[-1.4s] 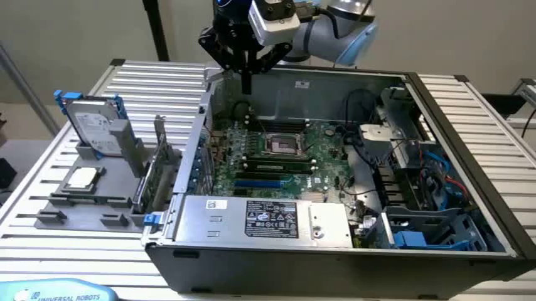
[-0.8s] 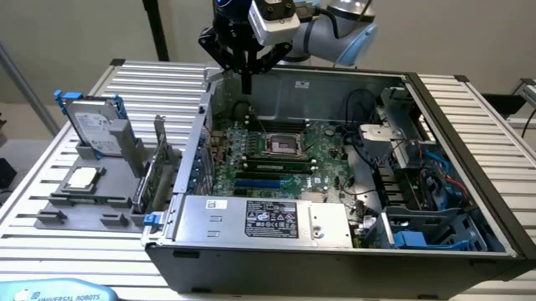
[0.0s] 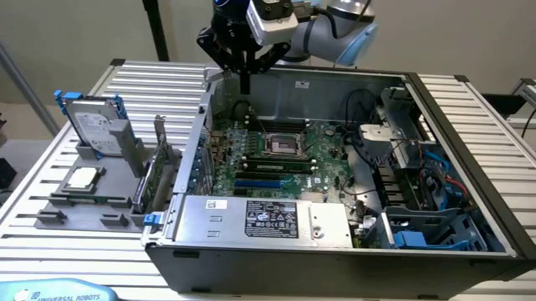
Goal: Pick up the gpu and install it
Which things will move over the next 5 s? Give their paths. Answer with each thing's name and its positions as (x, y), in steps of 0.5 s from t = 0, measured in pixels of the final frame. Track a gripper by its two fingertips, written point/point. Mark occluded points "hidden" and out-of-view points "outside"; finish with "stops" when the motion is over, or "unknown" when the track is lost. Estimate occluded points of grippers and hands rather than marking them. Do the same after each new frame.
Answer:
gripper: (246, 92)/(245, 92) (234, 95)/(233, 95) (219, 98)/(218, 98) (203, 101)/(203, 101) (188, 102)/(187, 102) (172, 104)/(172, 104) (157, 106)/(157, 106) (143, 109)/(142, 109) (128, 111)/(128, 111) stops

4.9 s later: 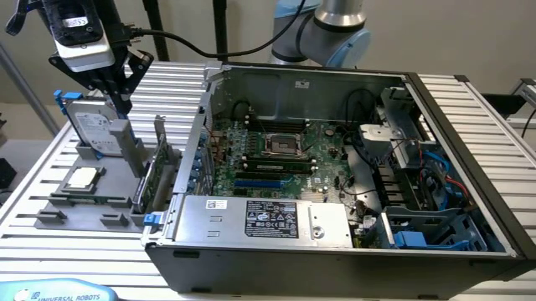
gripper: (126, 111)/(126, 111) (126, 111)/(126, 111) (130, 112)/(122, 111) (136, 112)/(115, 110) (139, 115)/(115, 114) (141, 120)/(117, 119) (142, 125)/(118, 124) (144, 130)/(120, 128) (145, 134)/(122, 133) (146, 139)/(123, 138) (147, 144)/(124, 143)

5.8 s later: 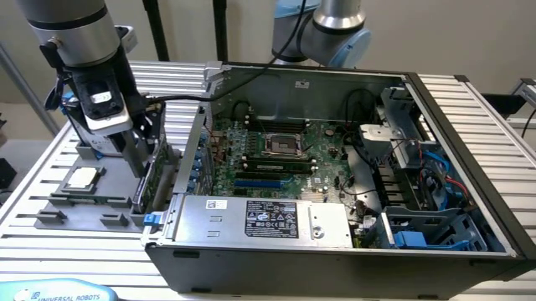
gripper: (151, 152)/(123, 150) (153, 157)/(126, 155) (156, 160)/(130, 159) (158, 164)/(132, 162) (159, 167)/(134, 166) (160, 171)/(135, 169) (161, 174)/(136, 172) stops

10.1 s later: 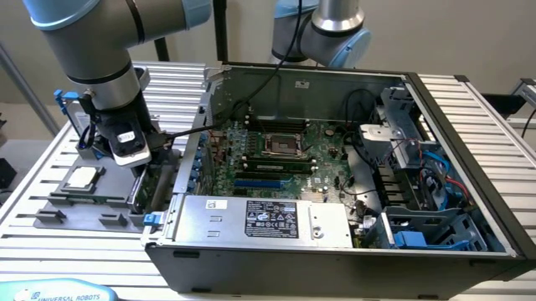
green graphics card: (148, 177) (148, 177) (147, 174) (144, 170) (141, 163) (137, 155) (134, 146) (133, 138) (135, 128) (145, 117) (155, 106)
gripper: (152, 175)/(143, 174) (152, 174)/(143, 174) (150, 171)/(141, 170) (148, 165)/(139, 164) (145, 156)/(135, 156) (142, 147)/(131, 146) (139, 137)/(129, 137) (138, 127)/(127, 126) (140, 116)/(129, 115) (150, 103)/(138, 103) (163, 90)/(150, 89)

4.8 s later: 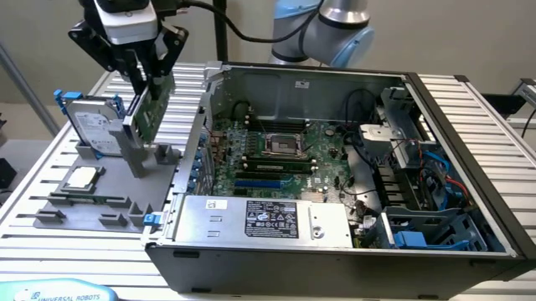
green graphics card: (151, 110) (161, 101) (176, 95) (192, 93) (209, 94) (226, 97) (244, 101) (262, 106) (278, 111) (293, 115) (301, 120)
gripper: (158, 95)/(145, 95) (171, 83)/(158, 82) (186, 77)/(174, 76) (204, 77)/(191, 77) (221, 79)/(208, 78) (238, 82)/(225, 81) (254, 88)/(242, 87) (270, 93)/(258, 92) (285, 98)/(274, 97) (299, 103)/(287, 102) (307, 108)/(295, 108)

